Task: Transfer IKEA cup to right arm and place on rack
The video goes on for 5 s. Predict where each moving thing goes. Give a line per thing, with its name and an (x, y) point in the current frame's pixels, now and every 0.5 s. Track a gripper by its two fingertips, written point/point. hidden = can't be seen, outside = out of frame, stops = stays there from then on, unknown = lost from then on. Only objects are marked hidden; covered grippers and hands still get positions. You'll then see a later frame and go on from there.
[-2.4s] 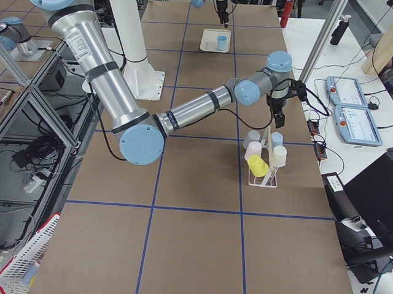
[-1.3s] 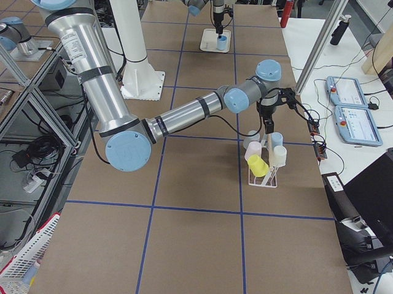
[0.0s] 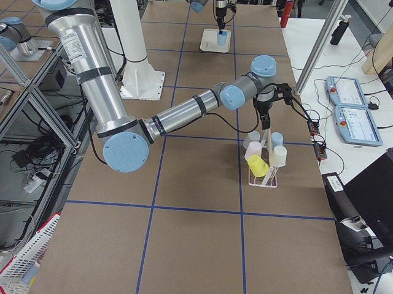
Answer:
light blue cup: (222, 39) (224, 38) (225, 37) (222, 40) (222, 34) (223, 28) (220, 22) (217, 15) (215, 12) stops
robot's left gripper: (221, 32)/(221, 32) (227, 28)/(227, 28) (221, 37)/(222, 37) (218, 39)/(218, 39) (217, 37)/(217, 36) (218, 30)/(218, 30) (214, 22)/(215, 22) (210, 16)/(210, 15) (207, 15)/(207, 15) stops
robot's right gripper: (259, 111)/(263, 127) (245, 95)/(247, 111) (239, 81)/(238, 97) (233, 68)/(232, 86) (228, 55)/(226, 73) (221, 39)/(220, 57) (215, 23)/(214, 42) (215, 16)/(215, 34) (216, 14)/(216, 31) (215, 12)/(215, 29) (213, 12)/(213, 29)

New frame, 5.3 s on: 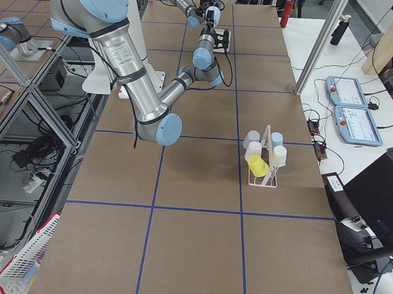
light blue cup: (212, 15) (212, 15) (213, 15) (213, 16) (214, 16) (227, 33) (243, 54) (259, 75) (278, 112) (285, 132) (291, 148)
robot's left gripper: (206, 18)/(206, 18) (206, 18)/(206, 18) (206, 18)/(206, 18) (204, 18)/(208, 17) (202, 17)/(217, 10) (211, 23)/(223, 14) (227, 24)/(234, 16) (239, 16)/(242, 13) (242, 10)/(244, 10) (242, 1)/(243, 5) outside/(238, 4)
robot's right gripper: (212, 12)/(212, 29) (212, 13)/(212, 28) (211, 13)/(211, 26) (211, 13)/(211, 25) (212, 13)/(212, 26) (221, 29)/(223, 41) (240, 50)/(242, 64) (258, 71)/(260, 85) (274, 102)/(277, 116) (278, 134)/(282, 148) (293, 147)/(297, 161)

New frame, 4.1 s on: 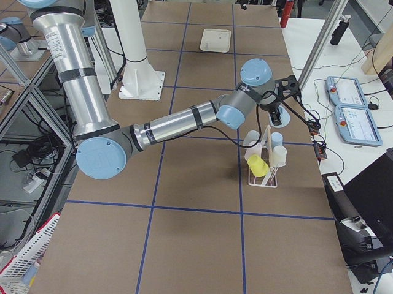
light blue cup: (281, 117) (286, 134) (291, 150) (293, 159) (290, 160) (287, 160) (285, 161) (283, 162) (281, 163) (280, 165) (280, 168)
robot's left gripper: (242, 9)/(244, 10) (242, 0)/(243, 5) outside/(238, 4) (233, 2)/(234, 6) (229, 3)/(230, 7) (226, 3)/(227, 6) stops
robot's right gripper: (275, 106)/(279, 120) (279, 137)/(283, 151) (294, 148)/(298, 161) (291, 150)/(295, 164) (288, 154)/(292, 167) (288, 151)/(291, 164) (285, 151)/(288, 164) (283, 152)/(286, 165) (280, 155)/(283, 167) (279, 154)/(283, 169) (282, 151)/(287, 168)

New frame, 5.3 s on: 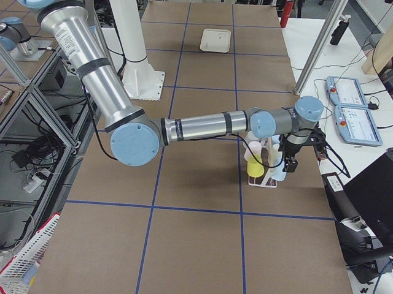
robot's left gripper: outside/(222, 2) outside/(218, 1) outside stops
robot's right gripper: (281, 151)/(285, 170) (259, 159)/(262, 179) (244, 162)/(245, 182) (236, 166)/(237, 186) (234, 163)/(234, 183) (233, 162)/(233, 182) (229, 160)/(229, 180) (228, 159)/(227, 179) (225, 160)/(224, 181) (224, 161)/(224, 182) (225, 166)/(224, 185)

